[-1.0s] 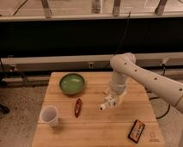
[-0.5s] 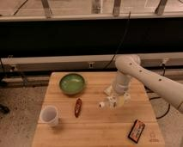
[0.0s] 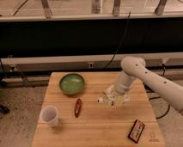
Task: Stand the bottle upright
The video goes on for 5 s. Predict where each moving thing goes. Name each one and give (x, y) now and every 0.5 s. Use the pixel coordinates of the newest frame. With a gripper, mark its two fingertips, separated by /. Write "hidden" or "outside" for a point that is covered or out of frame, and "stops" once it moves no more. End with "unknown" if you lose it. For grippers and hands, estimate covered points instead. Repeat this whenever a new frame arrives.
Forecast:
clear plastic bottle with white cap: (115, 100) (115, 100) (116, 99) (116, 99) (117, 99) (119, 98) (122, 96) (125, 93) (127, 91) (126, 90) (125, 91)
robot's right gripper: (112, 101)/(112, 100) (113, 100)/(113, 99) (114, 99)/(113, 98) (113, 99)/(113, 98) (114, 98)/(113, 97) (116, 97)/(116, 96) (120, 94)/(120, 93) (123, 91)/(123, 90) (124, 89)/(124, 88) stops

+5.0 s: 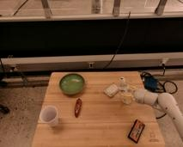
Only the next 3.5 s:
clear plastic bottle with white cap: (125, 91) (127, 91) (129, 91) (131, 91) (131, 92) (131, 93) (129, 92) (131, 94)
robot's right gripper: (123, 88)/(123, 88) (125, 88)/(125, 87) (128, 88)/(129, 87) (130, 89)/(130, 88) (127, 91)/(133, 86) (125, 95)/(137, 86) (125, 99)/(138, 90) (125, 101)/(139, 92)

